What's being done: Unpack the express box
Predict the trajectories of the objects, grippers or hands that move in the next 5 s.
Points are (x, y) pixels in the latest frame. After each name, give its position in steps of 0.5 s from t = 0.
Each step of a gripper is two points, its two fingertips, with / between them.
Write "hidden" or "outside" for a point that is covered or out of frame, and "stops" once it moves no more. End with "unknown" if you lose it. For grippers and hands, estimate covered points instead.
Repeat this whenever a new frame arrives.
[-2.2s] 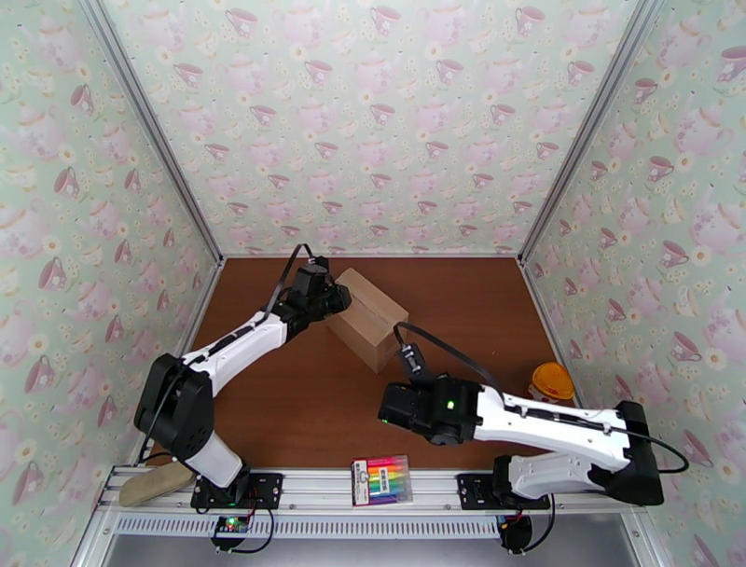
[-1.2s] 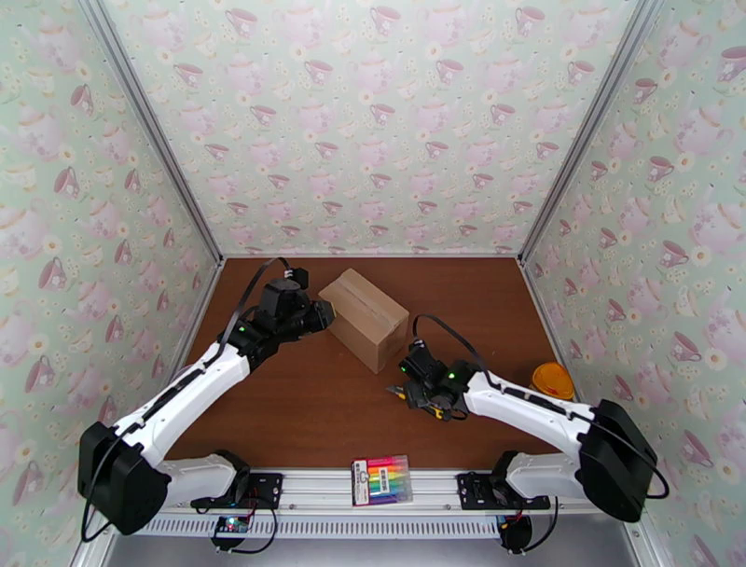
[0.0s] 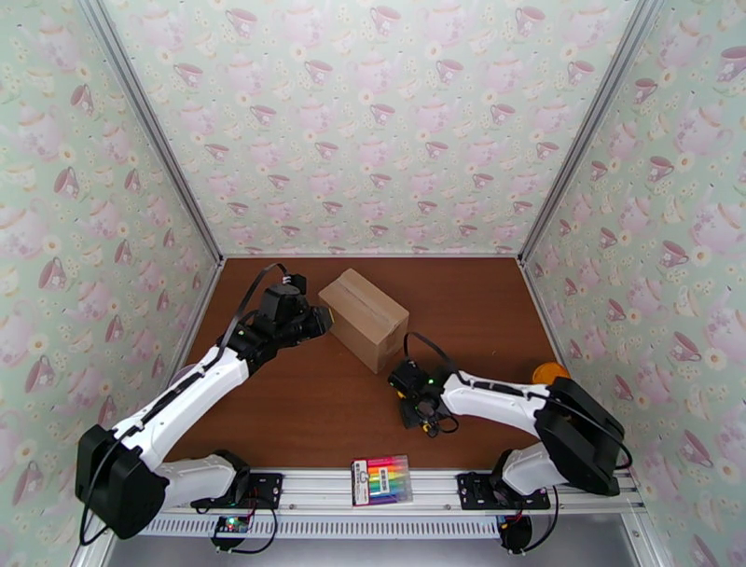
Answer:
yellow and black utility knife: (414, 412) (411, 414) (414, 376) (403, 356) (397, 349) (394, 345) (396, 344) (399, 344) (400, 329) stops
left gripper: (332, 315)/(330, 322) (331, 315)/(329, 322) (351, 336)/(349, 343) (385, 340)/(384, 346) (391, 330)/(390, 338) (394, 327)/(393, 335) (393, 325)/(392, 332) (390, 320)/(389, 327) (390, 307)/(389, 315) stops
right gripper: (407, 425)/(423, 413) (407, 423)/(420, 418) (413, 395)/(425, 390) (404, 384)/(417, 377) (399, 377)/(412, 371) (397, 373)/(410, 367) (393, 374)/(412, 365) (388, 377)/(417, 362) (387, 363)/(422, 346) (393, 354)/(427, 338) (392, 353)/(425, 338)

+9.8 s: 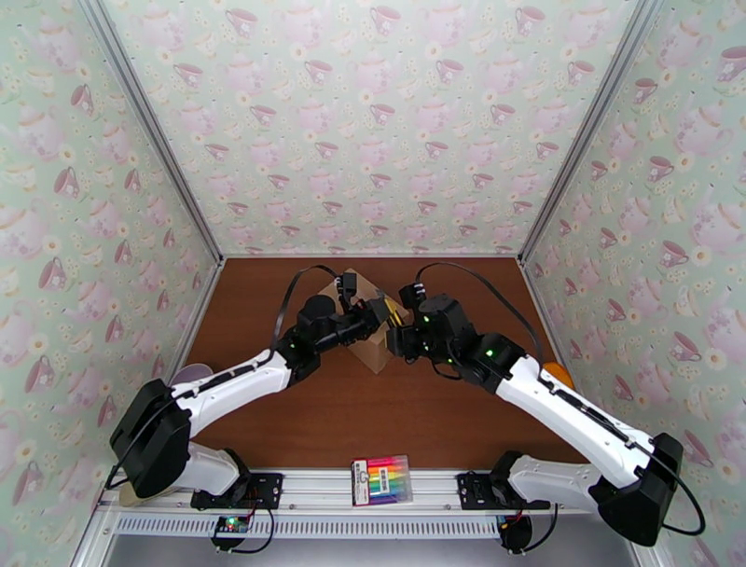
brown cardboard box: (365, 318) (365, 318) (365, 318) (365, 318) (365, 319) (371, 328) (371, 339) stops
yellow and black utility knife: (397, 321) (406, 320) (424, 307) (423, 292) (417, 296) (417, 320) (409, 343) (425, 346) (448, 324) (444, 290) (424, 269)
left gripper: (387, 303)/(386, 312) (383, 299)/(381, 308) (337, 299)/(334, 307) (318, 300)/(315, 306) (322, 295)/(321, 300) (340, 296)/(339, 300) (352, 298)/(351, 303) (346, 296)/(345, 301) (330, 306)/(329, 311) (325, 341)/(324, 346) (338, 365)/(337, 370)
right gripper: (394, 346)/(411, 338) (403, 345)/(418, 338) (418, 325)/(432, 322) (415, 307)/(428, 305) (409, 310)/(422, 310) (407, 337)/(421, 339) (396, 362)/(411, 365) (411, 364)/(426, 369) (435, 343)/(451, 345) (434, 304)/(448, 305) (417, 281)/(430, 281)

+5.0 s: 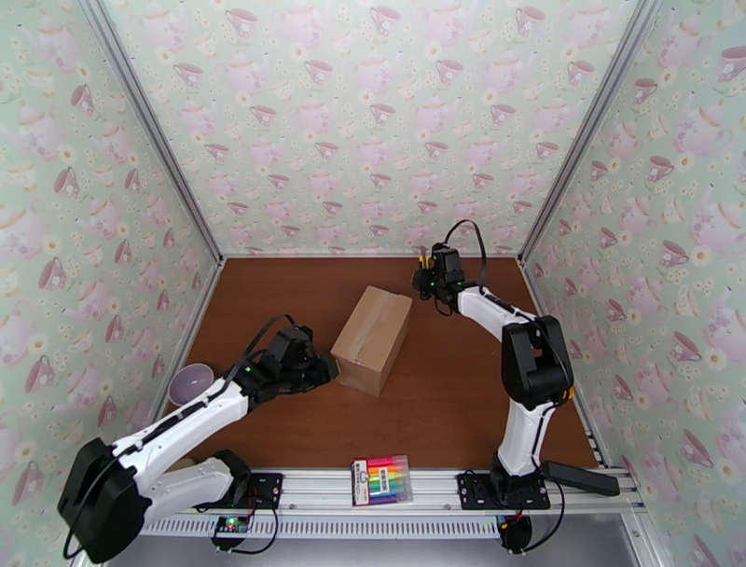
yellow and black utility knife: (424, 269) (419, 273) (427, 290) (431, 310) (428, 332) (431, 346) (436, 336) (432, 324) (426, 326) (424, 353) (423, 362)
left gripper: (338, 365)/(337, 370) (350, 360)/(349, 364) (339, 347)/(337, 352) (330, 331)/(329, 335) (330, 314)/(329, 319) (317, 310)/(316, 315) (319, 336)/(318, 341) (334, 341)/(333, 346) (335, 326)/(333, 330) (329, 325)/(328, 330) (331, 311)/(330, 316)
right gripper: (417, 281)/(430, 281) (412, 286)/(425, 286) (420, 304)/(433, 304) (422, 326)/(436, 326) (419, 351)/(433, 351) (422, 367)/(437, 365) (428, 356)/(442, 354) (425, 342)/(439, 341) (420, 345)/(434, 343) (421, 374)/(435, 370) (420, 385)/(435, 380)

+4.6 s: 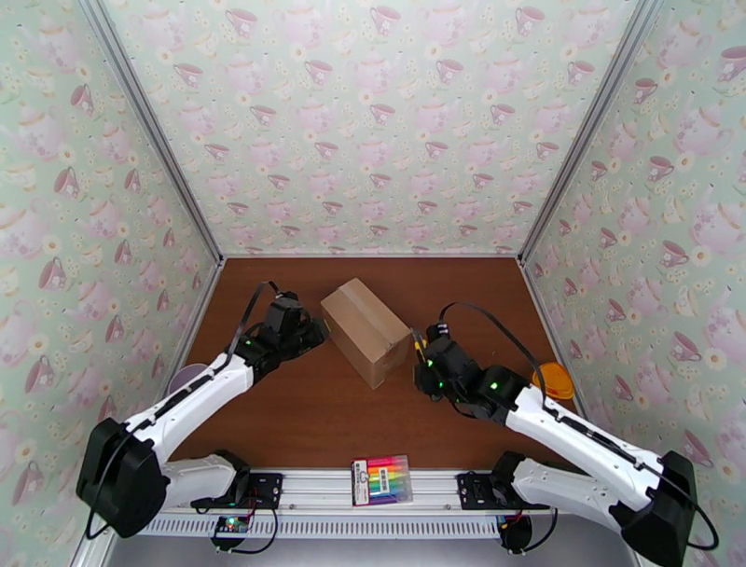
left gripper: (328, 326)/(326, 330) (332, 308)/(331, 312) (336, 290)/(335, 294) (339, 275)/(338, 280) stops

